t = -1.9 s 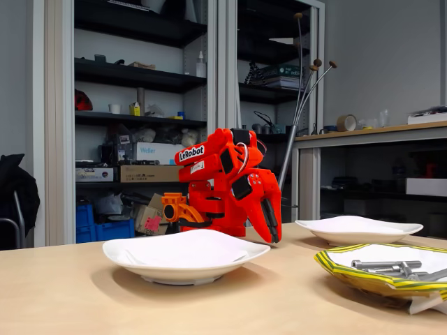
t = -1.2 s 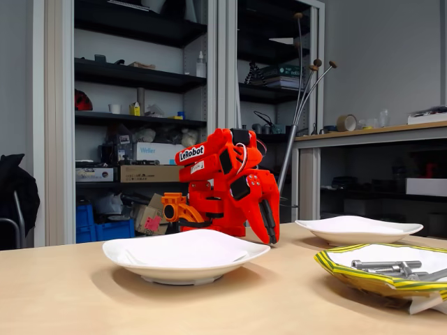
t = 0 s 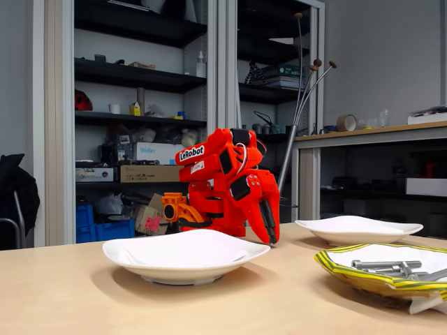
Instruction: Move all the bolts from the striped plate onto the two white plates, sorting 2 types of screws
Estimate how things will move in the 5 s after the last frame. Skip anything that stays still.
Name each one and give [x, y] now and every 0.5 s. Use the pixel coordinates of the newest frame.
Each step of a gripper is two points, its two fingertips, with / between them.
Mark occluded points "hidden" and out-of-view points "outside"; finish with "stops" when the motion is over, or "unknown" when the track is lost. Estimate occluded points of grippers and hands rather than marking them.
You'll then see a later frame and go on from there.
steel socket-head bolt: [408, 271] [408, 271] [408, 271] [408, 271] [408, 271] [408, 271] [408, 271] [408, 271] [408, 271] [408, 271] [419, 273]
gripper: [274, 247]/[273, 247] [274, 247]/[273, 247] [274, 247]/[273, 247] [274, 247]/[273, 247] [274, 247]/[273, 247] [275, 223]/[275, 223] [315, 182]/[306, 178] [382, 187]/[334, 190] [423, 225]/[400, 231] [437, 268]/[411, 275] [435, 279]/[426, 281]

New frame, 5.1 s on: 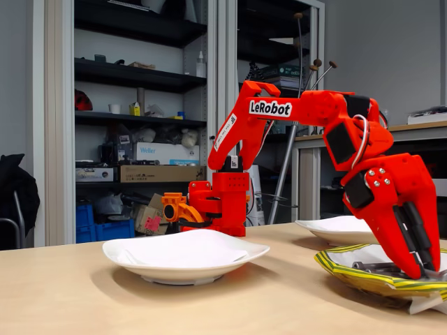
steel socket-head bolt: [421, 274] [385, 230] [289, 189] [237, 225] [211, 239] [186, 252] [175, 258] stops
long steel bolt: [398, 275] [398, 275] [398, 275] [398, 275] [398, 275] [398, 275] [398, 275] [398, 275] [401, 274] [405, 271] [404, 258]
gripper: [434, 275]/[432, 275] [394, 229]/[394, 229] [290, 185]/[290, 185] [236, 229]/[236, 229] [204, 237]/[189, 237] [344, 195]/[337, 191] [397, 232]/[400, 228] [401, 261]/[404, 260] [410, 280]/[413, 281] [418, 281]/[419, 281] [416, 256]/[416, 256]

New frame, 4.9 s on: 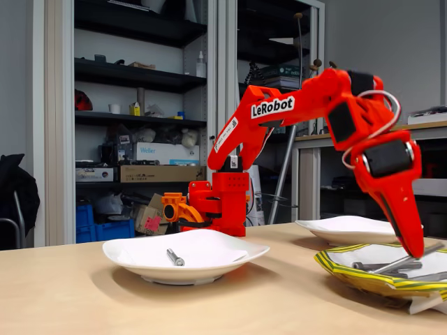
long steel bolt: [407, 260] [395, 253] [402, 270] [408, 274] [406, 274] [399, 271] [391, 268] [319, 258] [248, 248] [176, 237] [186, 245]
long steel bolt: [387, 266] [391, 270] [397, 271] [399, 271] [391, 268] [386, 265] [383, 263] stops
long steel bolt: [427, 278] [423, 278] [427, 278] [429, 278] [427, 277] [417, 274] [406, 269] stops
gripper: [418, 260]/[418, 260] [403, 250]/[403, 250] [417, 271]/[417, 271] [432, 281]/[433, 281] [438, 288]/[440, 288] [427, 289]/[427, 289] [412, 272]/[412, 272] [338, 220]/[338, 220] [269, 207]/[269, 207] [191, 234]/[191, 234] [213, 241]/[204, 244]

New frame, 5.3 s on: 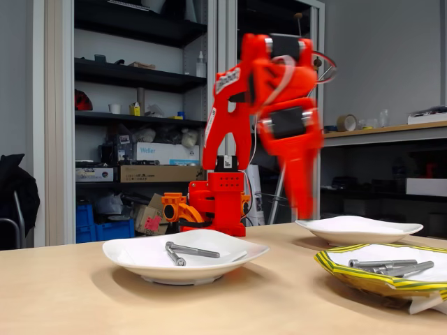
long steel bolt: [383, 263] [383, 263] [383, 263] [385, 260] [388, 255] [392, 249] [337, 246] [243, 244] [201, 251] [198, 256] [198, 256]
long steel bolt: [406, 269] [406, 269] [406, 269] [403, 270] [399, 270] [395, 270] stops
short steel bolt: [376, 269] [376, 269] [376, 269] [373, 269] [367, 269] [362, 269] stops
gripper: [304, 228]/[301, 227] [384, 227]/[390, 223] [403, 255]/[409, 254] [412, 277]/[417, 277] [414, 281]/[414, 281] [404, 269]/[404, 269] [358, 225]/[358, 225] [236, 233]/[236, 233] [224, 247]/[214, 249] [330, 233]/[322, 233] [362, 264]/[355, 266]

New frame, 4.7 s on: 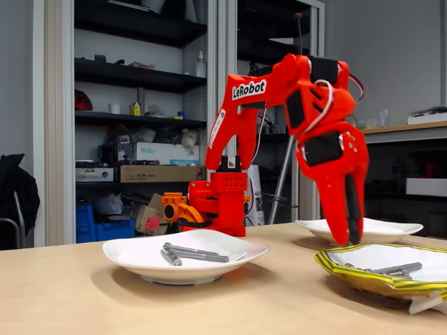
long steel bolt: [393, 270] [396, 269] [398, 269] [398, 269] [398, 269] [398, 269] [398, 269] [398, 269] [398, 269] [391, 267] [382, 264]
short steel bolt: [360, 269] [362, 270] [365, 271] [366, 257] [379, 218] [370, 217] [356, 227] [343, 230] stops
gripper: [357, 247]/[349, 248] [362, 274]/[356, 276] [359, 278]/[356, 280] [353, 264]/[353, 264] [372, 221]/[372, 221] [373, 190]/[373, 190] [368, 200]/[364, 201] [401, 198]/[399, 199] [411, 227]/[417, 224] [412, 259]/[422, 256] [399, 278]/[408, 278]

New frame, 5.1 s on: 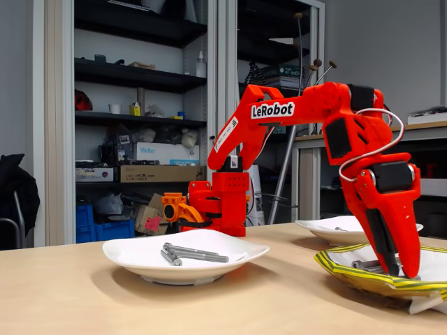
long steel bolt: [381, 263] [389, 266] [395, 269] [399, 270] stops
short steel bolt: [404, 278] [404, 279] [402, 261] [397, 214] [377, 206] [351, 232] [351, 232] [351, 232] [351, 232] hidden hidden
gripper: [394, 280]/[403, 280] [393, 288]/[398, 288] [389, 276]/[389, 276] [391, 217]/[391, 217] [374, 207]/[374, 207] [372, 206]/[369, 208] [411, 206]/[415, 202] [411, 233]/[412, 228] [423, 256]/[413, 256] [396, 277]/[385, 278] [403, 291]/[393, 293]

